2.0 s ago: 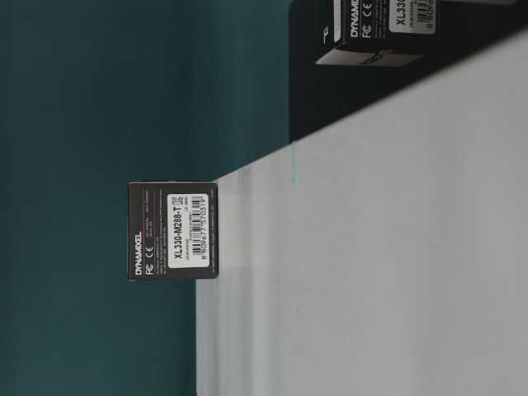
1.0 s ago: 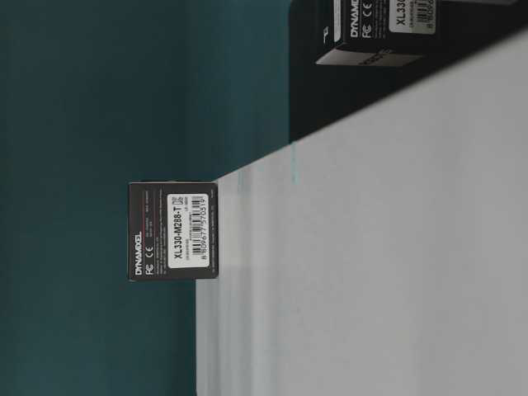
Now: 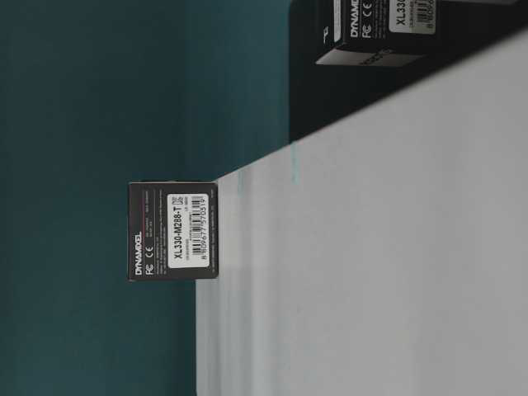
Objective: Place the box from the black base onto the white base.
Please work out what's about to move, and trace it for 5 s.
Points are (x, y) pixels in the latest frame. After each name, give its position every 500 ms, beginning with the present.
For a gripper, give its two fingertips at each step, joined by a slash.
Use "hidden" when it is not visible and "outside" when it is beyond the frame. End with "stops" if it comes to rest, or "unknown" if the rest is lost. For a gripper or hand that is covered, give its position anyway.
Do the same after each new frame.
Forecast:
black Dynamixel box: (379, 13) (379, 13) (379, 13) (379, 12) (379, 11) (337, 7) (169, 31) (128, 172) (162, 231) (176, 241) (176, 241)
black robot gripper: outside outside outside outside outside outside (198, 10)/(191, 36) (163, 174)/(161, 177) (196, 231)/(192, 227) (209, 232)/(205, 225) (200, 185)/(200, 172)

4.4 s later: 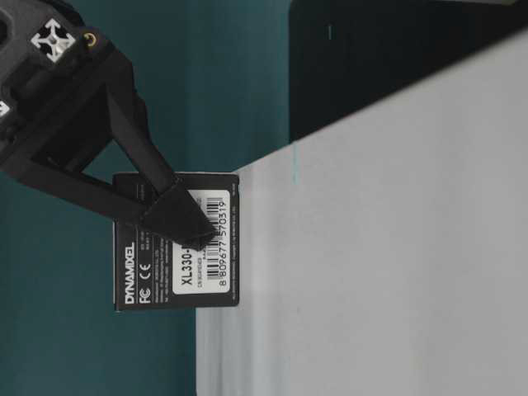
black robot gripper: (211, 242)/(206, 237) (202, 195)/(201, 183) (194, 149)/(196, 130) (185, 102)/(190, 76) outside outside outside outside outside outside outside

